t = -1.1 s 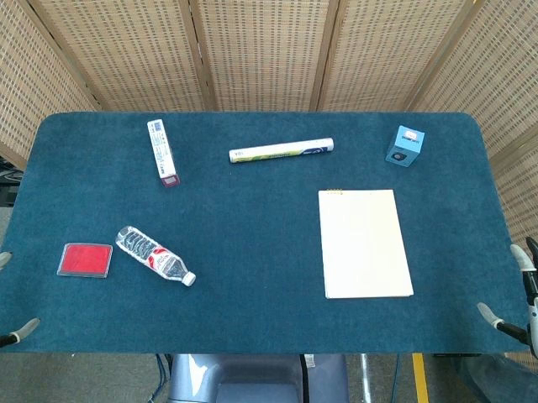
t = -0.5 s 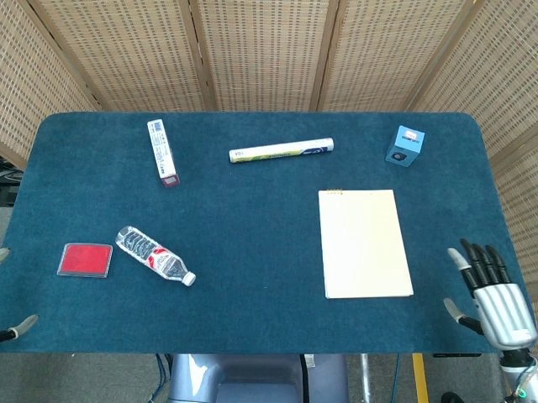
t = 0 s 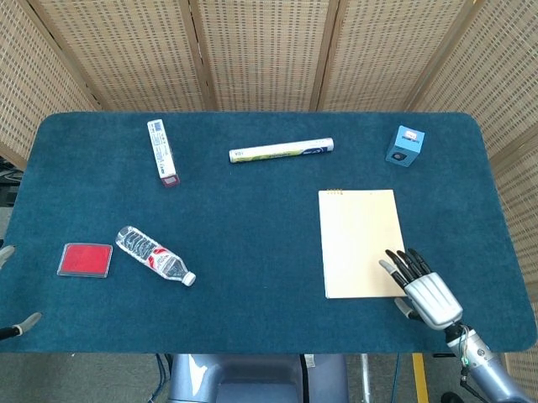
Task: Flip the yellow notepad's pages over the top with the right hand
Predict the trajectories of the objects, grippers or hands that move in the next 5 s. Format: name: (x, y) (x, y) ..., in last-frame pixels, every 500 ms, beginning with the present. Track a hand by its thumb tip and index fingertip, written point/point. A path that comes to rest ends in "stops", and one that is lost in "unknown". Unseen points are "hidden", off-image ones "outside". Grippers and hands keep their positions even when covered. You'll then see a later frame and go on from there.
yellow notepad: (365, 243) (365, 243) (365, 243) (363, 241) (362, 239) (361, 238) (356, 227) (350, 216) (346, 210) (344, 216) (349, 245)
right hand: (396, 299)/(380, 261) (390, 296)/(372, 263) (388, 295)/(368, 264) (384, 291)/(366, 262) (383, 290)/(366, 263) (381, 287)/(364, 259) (380, 270)/(366, 238) (373, 253)/(356, 219) (368, 245)/(356, 221) (366, 252)/(353, 230) (374, 274)/(363, 258)

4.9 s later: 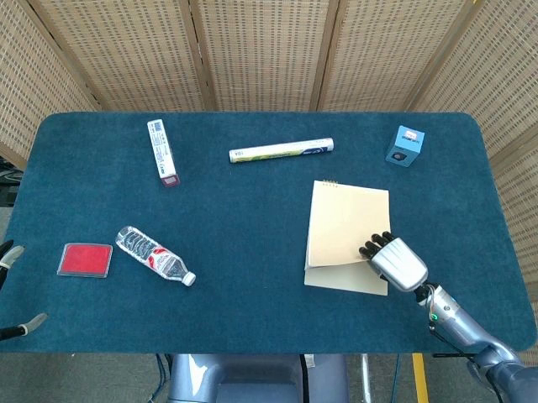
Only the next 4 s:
yellow notepad: (348, 237) (354, 279) (346, 277) (349, 259) (352, 238) (352, 226) (347, 227) (344, 228) (344, 233)
small blue box: (405, 146) (405, 146) (405, 146) (405, 146) (405, 146) (405, 146) (405, 146) hidden (432, 120)
left hand: (46, 315)/(24, 248) (49, 317)/(27, 249) (49, 314)/(28, 247) (51, 304)/(31, 238) (55, 297)/(35, 233) (56, 296)/(36, 233) (61, 293)/(43, 232) stops
right hand: (372, 267)/(361, 250) (381, 304)/(372, 290) (389, 279)/(376, 245) (388, 224)/(382, 189) (392, 190)/(392, 157) (398, 169)/(403, 139) (389, 165)/(393, 136) (380, 170)/(392, 128) (395, 149)/(420, 98)

